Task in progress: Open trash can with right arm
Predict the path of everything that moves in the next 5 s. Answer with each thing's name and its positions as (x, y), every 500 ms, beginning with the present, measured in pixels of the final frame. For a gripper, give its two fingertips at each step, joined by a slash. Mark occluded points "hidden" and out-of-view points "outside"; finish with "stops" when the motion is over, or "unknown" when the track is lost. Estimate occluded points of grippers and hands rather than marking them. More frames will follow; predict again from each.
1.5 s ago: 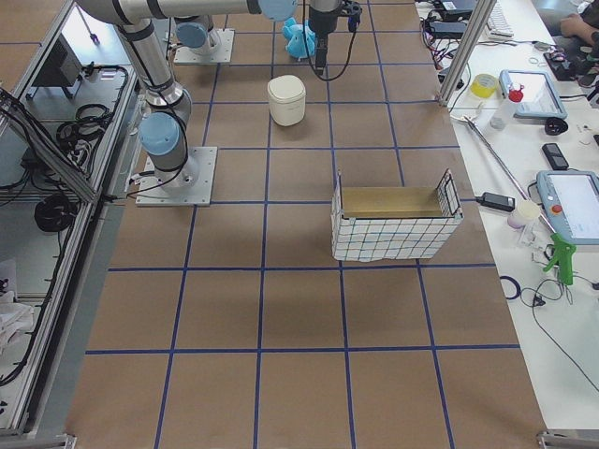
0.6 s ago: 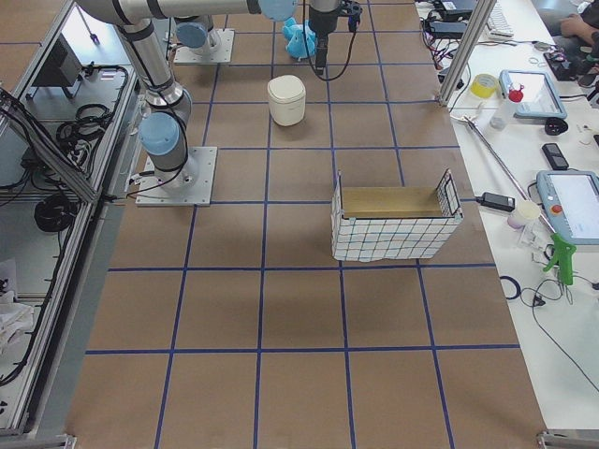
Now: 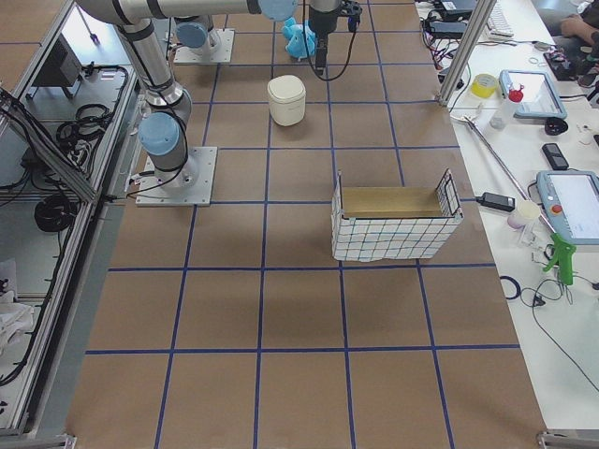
robot's right gripper: (320, 54)/(320, 74) (320, 52)/(318, 72) (314, 36)/(307, 54) (310, 33)/(302, 50) (304, 38)/(296, 53) (294, 53)/(291, 60) (285, 68)/(285, 68) (281, 76)/(281, 76) (284, 81)/(284, 81) (287, 82)/(287, 82) (291, 86)/(291, 86)

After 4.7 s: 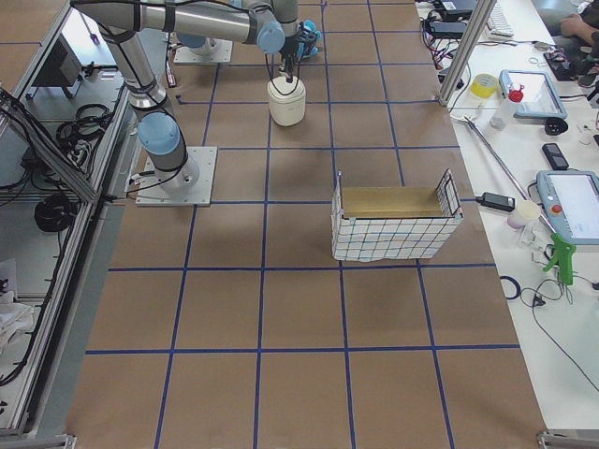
robot's right gripper: (289, 82)/(289, 82) (291, 87)/(291, 87) (289, 88)/(289, 88) (288, 89)/(288, 89) (287, 91)/(287, 91) (287, 88)/(287, 88) (288, 72)/(288, 72) (292, 55)/(290, 57) (299, 42)/(294, 54) (297, 48)/(292, 58) (289, 65)/(289, 65)

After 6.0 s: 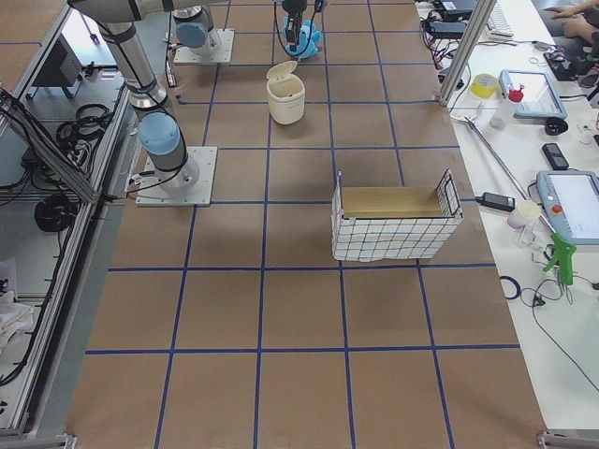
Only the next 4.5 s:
robot's right gripper: (295, 46)/(293, 51) (307, 36)/(305, 51) (315, 43)/(317, 59) (322, 51)/(325, 69) (325, 54)/(326, 73) (323, 57)/(323, 75) stops

